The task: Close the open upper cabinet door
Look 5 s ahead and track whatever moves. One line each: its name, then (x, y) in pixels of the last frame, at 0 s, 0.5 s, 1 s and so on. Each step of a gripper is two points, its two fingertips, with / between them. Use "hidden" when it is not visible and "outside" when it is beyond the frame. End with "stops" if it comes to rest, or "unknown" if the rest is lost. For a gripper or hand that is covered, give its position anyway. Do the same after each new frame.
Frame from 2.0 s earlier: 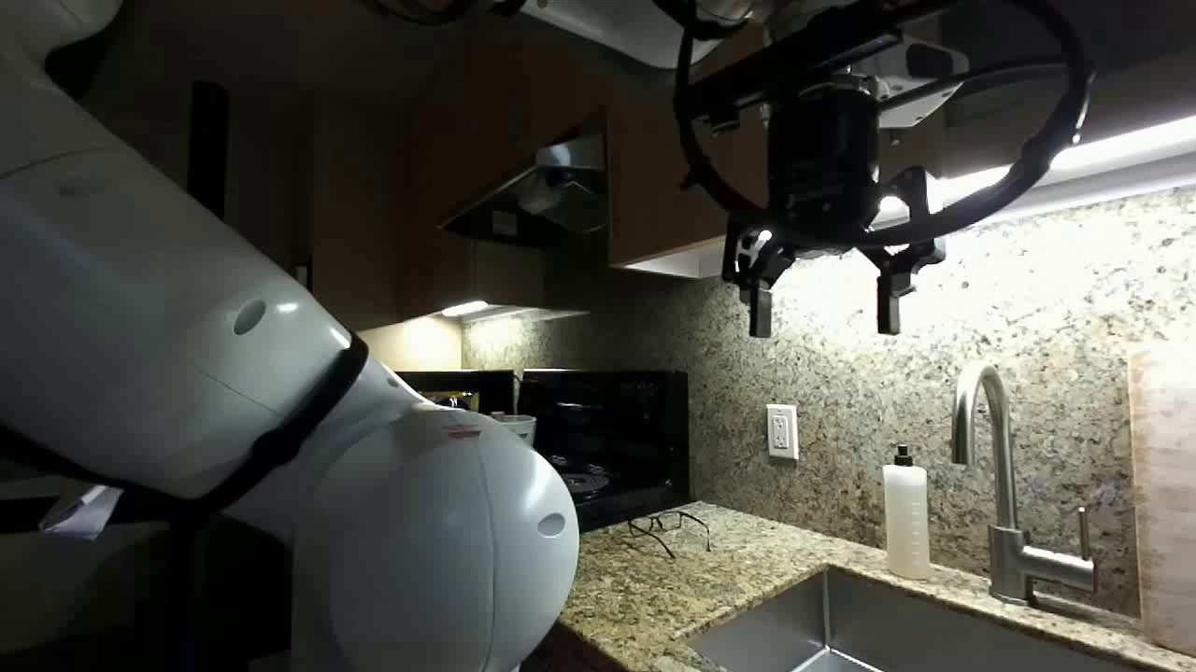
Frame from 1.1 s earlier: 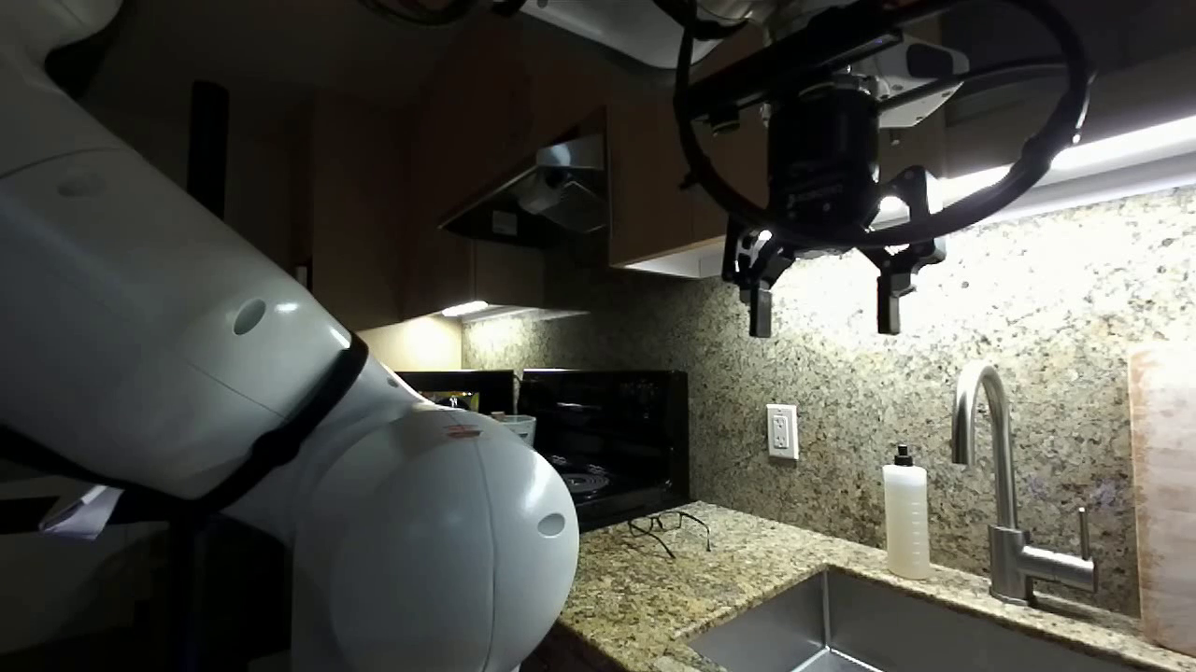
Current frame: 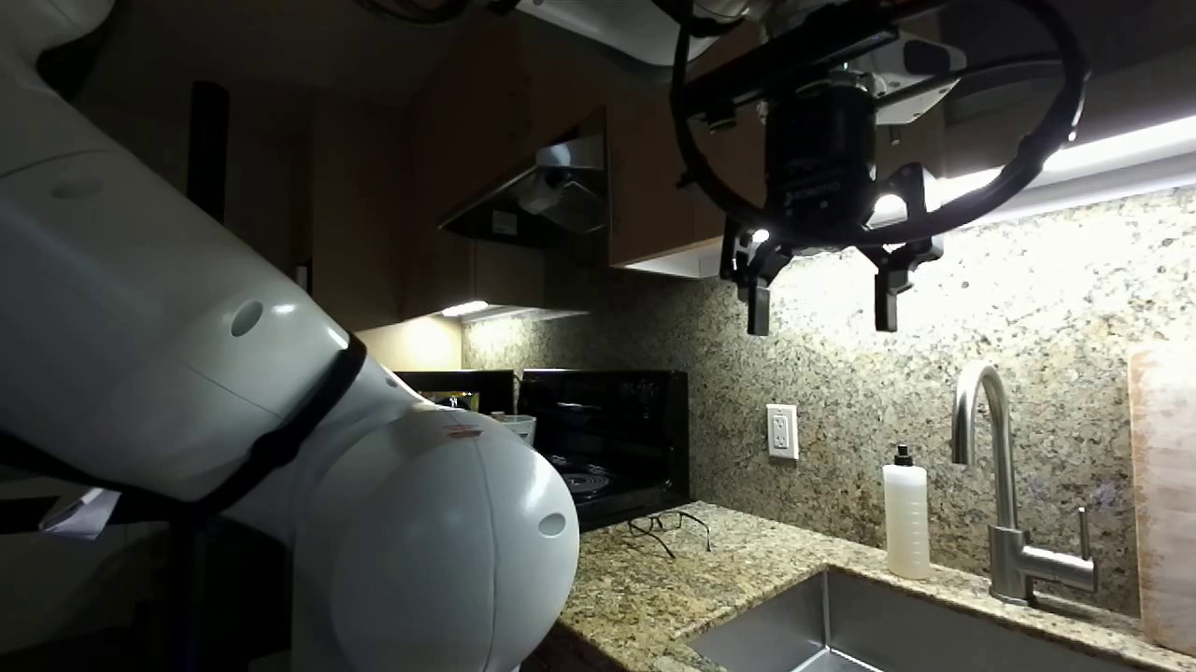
gripper: (881, 330)/(763, 334) (863, 310)/(747, 318) (859, 225)/(735, 256) (883, 109)/(751, 171) outside/(779, 74) outside outside outside outside outside outside

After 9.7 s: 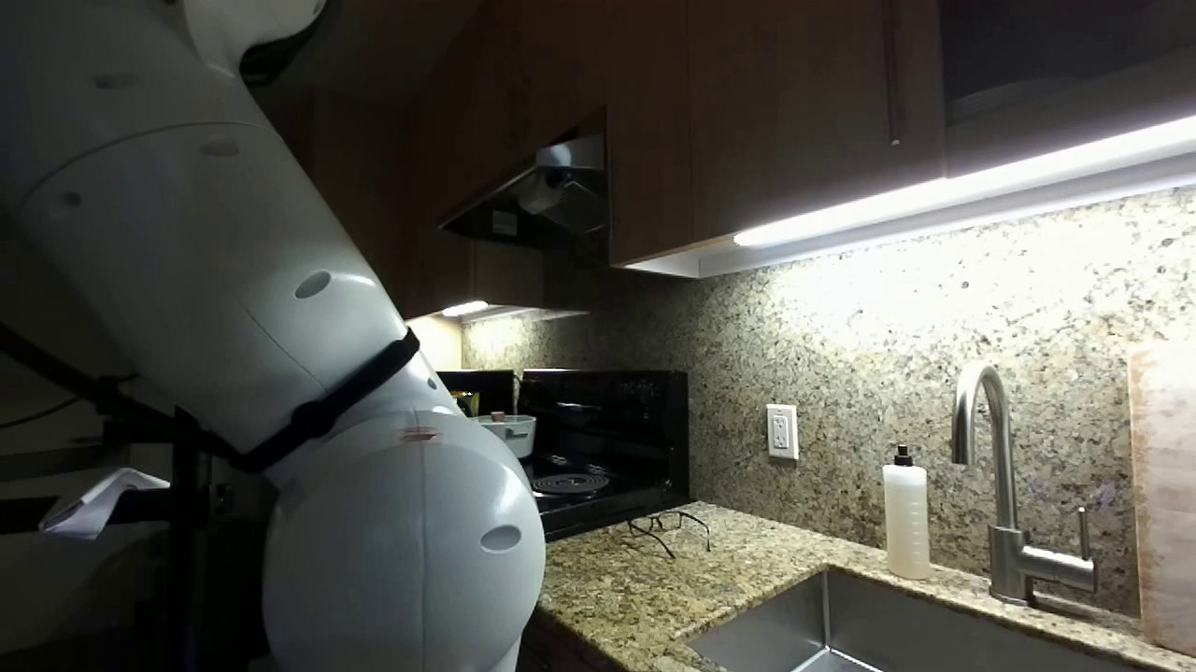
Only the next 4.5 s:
wooden cabinet door: hidden hidden (1091, 2) (1087, 9) (1082, 19) (1080, 20) (1079, 20) (1075, 26) (1067, 36) (1058, 47)

